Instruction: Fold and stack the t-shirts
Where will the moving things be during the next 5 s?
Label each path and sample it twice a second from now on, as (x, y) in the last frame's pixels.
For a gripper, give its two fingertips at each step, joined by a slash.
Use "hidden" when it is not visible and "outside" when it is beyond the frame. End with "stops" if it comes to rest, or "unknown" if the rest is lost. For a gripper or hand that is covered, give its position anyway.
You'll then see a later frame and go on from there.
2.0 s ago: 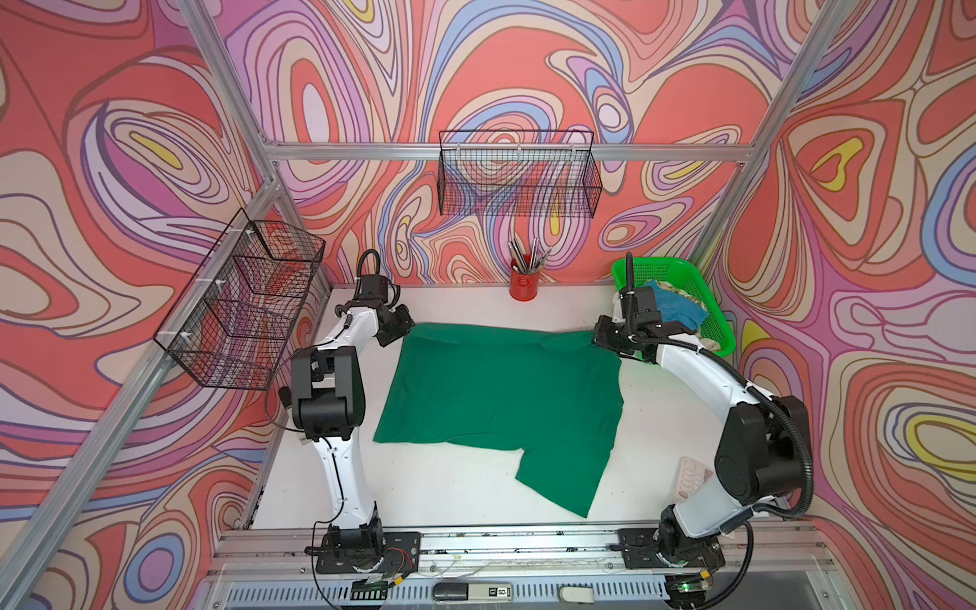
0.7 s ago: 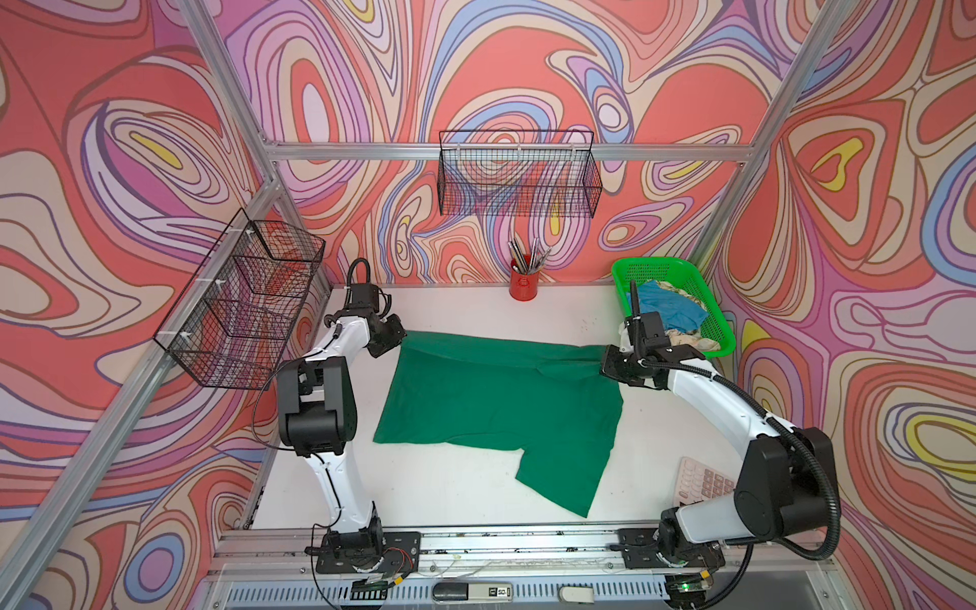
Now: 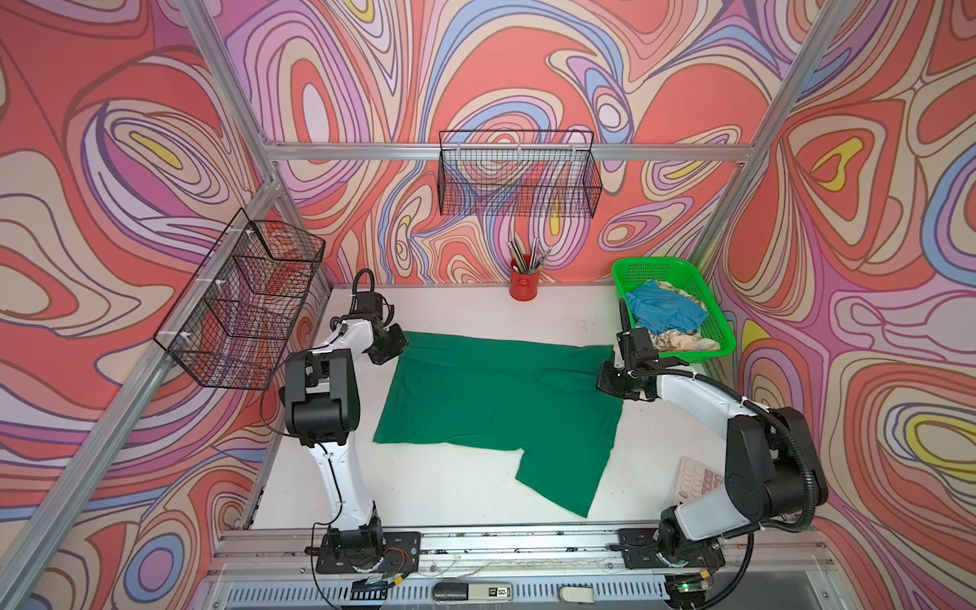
robot's right gripper: (601, 384)/(601, 384) (598, 383)/(610, 388) (554, 385)/(569, 384) (553, 389)/(565, 388) (561, 383)/(561, 382) (564, 365)/(570, 364) (567, 361)/(577, 359) (552, 367)/(561, 365) (556, 375)/(563, 373) stops

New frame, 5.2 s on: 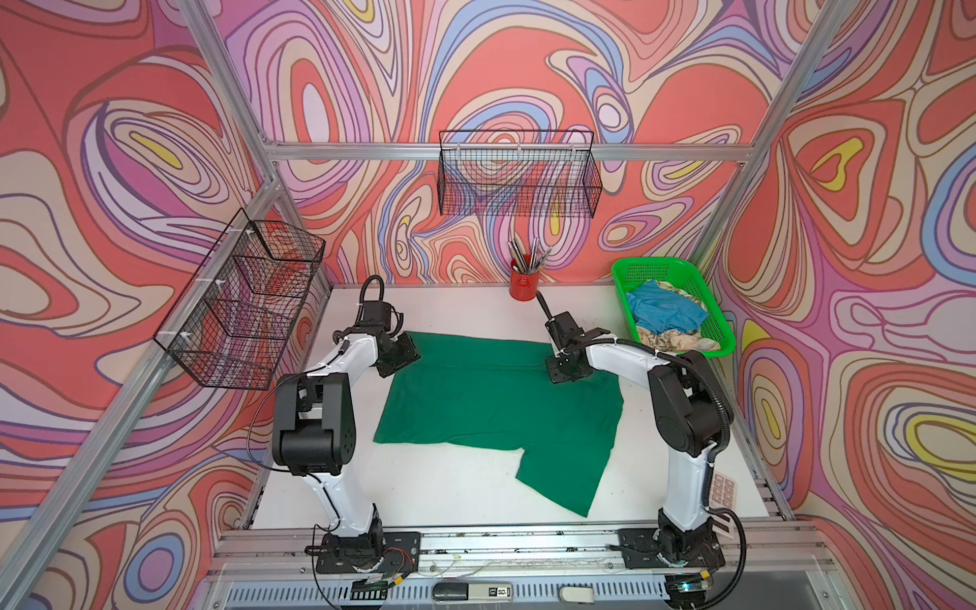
robot's left gripper: (403, 364)/(419, 355) (404, 364)/(420, 355) (405, 364)/(420, 355) (405, 364)/(420, 355) (419, 366)/(435, 358) (431, 371)/(447, 364) stops
robot's right gripper: (560, 373)/(560, 373) (554, 375)/(554, 375) (547, 384)/(547, 384) (543, 385)/(543, 385) (554, 383)/(570, 382) (590, 394)/(609, 399) (582, 389)/(601, 394) (579, 390)/(598, 396) (573, 388)/(591, 395) (571, 385)/(589, 393) (580, 392)/(600, 400)

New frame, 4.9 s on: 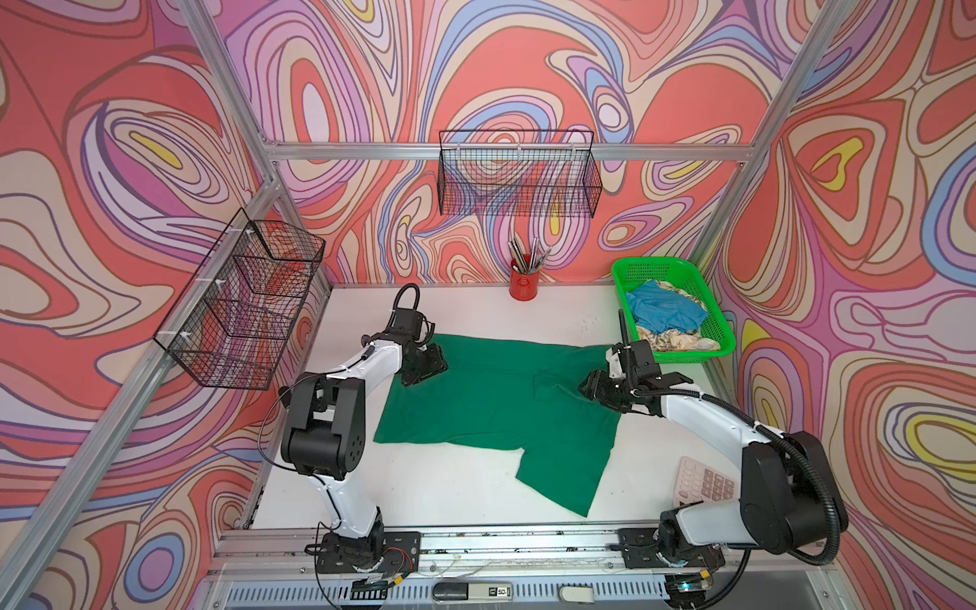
robot's right gripper: (579, 389)/(598, 397) (581, 399)/(601, 407) (574, 393)/(594, 401) (568, 390)/(586, 398) (563, 385)/(579, 395) (580, 395)/(599, 404) (582, 408)/(597, 415) (580, 414)/(591, 420) (580, 414)/(588, 419) (583, 411)/(583, 411) (585, 409)/(585, 409)

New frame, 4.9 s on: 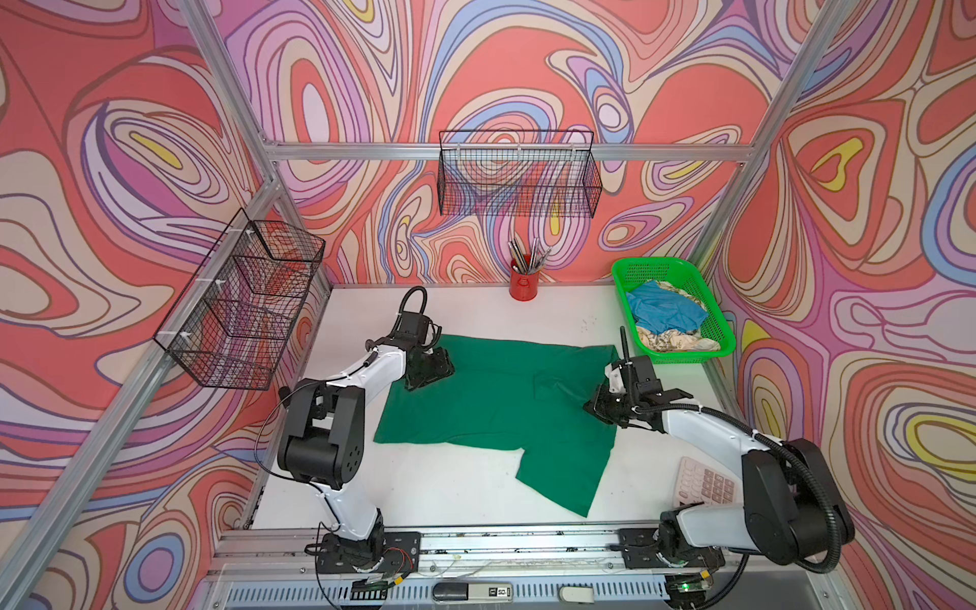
robot's left gripper: (438, 377)/(455, 370) (481, 384)/(498, 380) (528, 398)/(540, 397) (536, 398)/(545, 398) (538, 395)/(543, 395) (541, 394)/(541, 394) (542, 391)/(542, 391) (541, 396)/(541, 396) (541, 396)/(541, 396) (539, 396)/(543, 396) (537, 388)/(547, 388)

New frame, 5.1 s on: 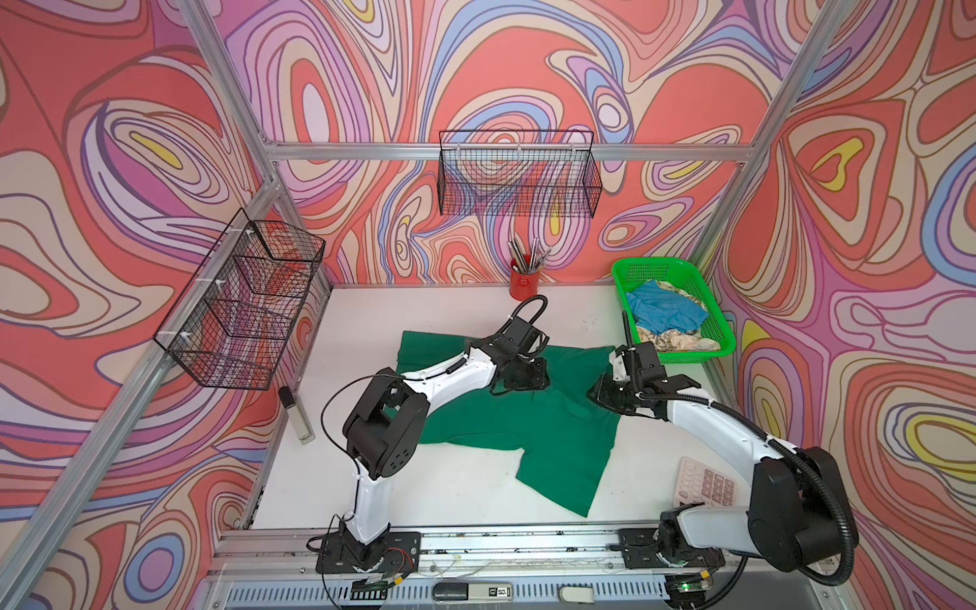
robot's left gripper: (540, 384)/(550, 383) (550, 391)/(559, 390) (535, 404)/(546, 405) (532, 406)/(543, 407) (551, 390)/(560, 390) (543, 401)/(552, 402) (538, 404)/(548, 405) (533, 376)/(549, 376) (466, 376)/(480, 371) (446, 393)/(463, 387) (405, 438)/(427, 424)
robot's right gripper: (587, 395)/(596, 399) (583, 403)/(591, 406) (587, 403)/(595, 405) (590, 403)/(599, 405) (582, 397)/(588, 400) (582, 410)/(587, 412) (584, 409)/(591, 411) (580, 382)/(589, 384) (578, 361)/(586, 362) (578, 355)/(594, 358) (599, 447)/(617, 455)

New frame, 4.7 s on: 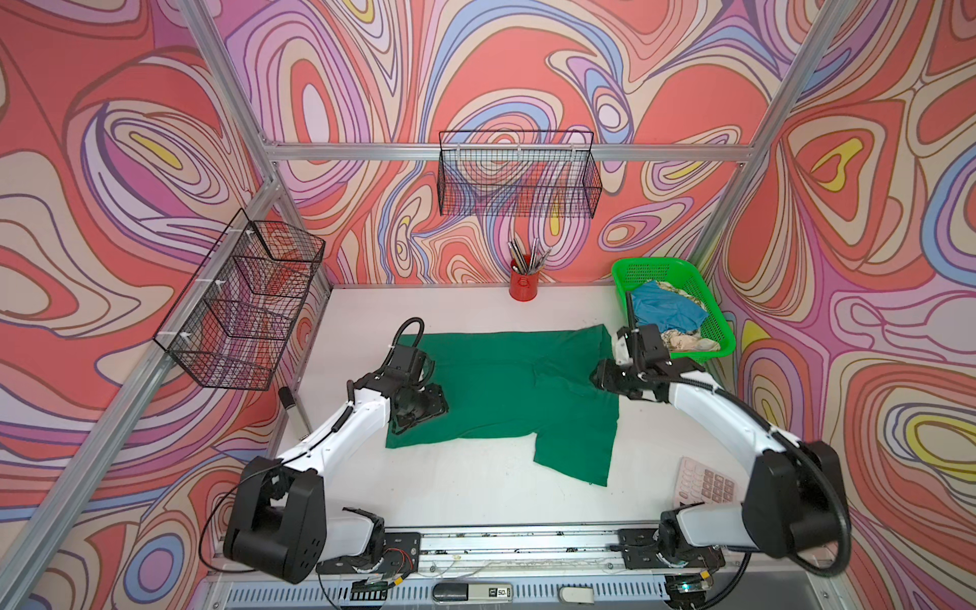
green t-shirt: (517, 392) (517, 391) (517, 390) (517, 390) (515, 389) (515, 388) (513, 384) (511, 374) stops
robot's left gripper: (426, 415)/(448, 406) (398, 442)/(419, 426) (397, 444)/(416, 428) (385, 454)/(401, 437) (385, 451)/(393, 440) (390, 439)/(390, 439) (391, 409)/(391, 409) (403, 378)/(403, 378) (405, 367)/(405, 367) stops
robot's right gripper: (590, 376)/(607, 380) (594, 467)/(611, 476) (598, 479)/(604, 483) (599, 463)/(599, 463) (597, 453)/(597, 453) (597, 453)/(597, 453) (597, 425)/(597, 425) (605, 381)/(605, 381) (604, 357)/(604, 357) stops

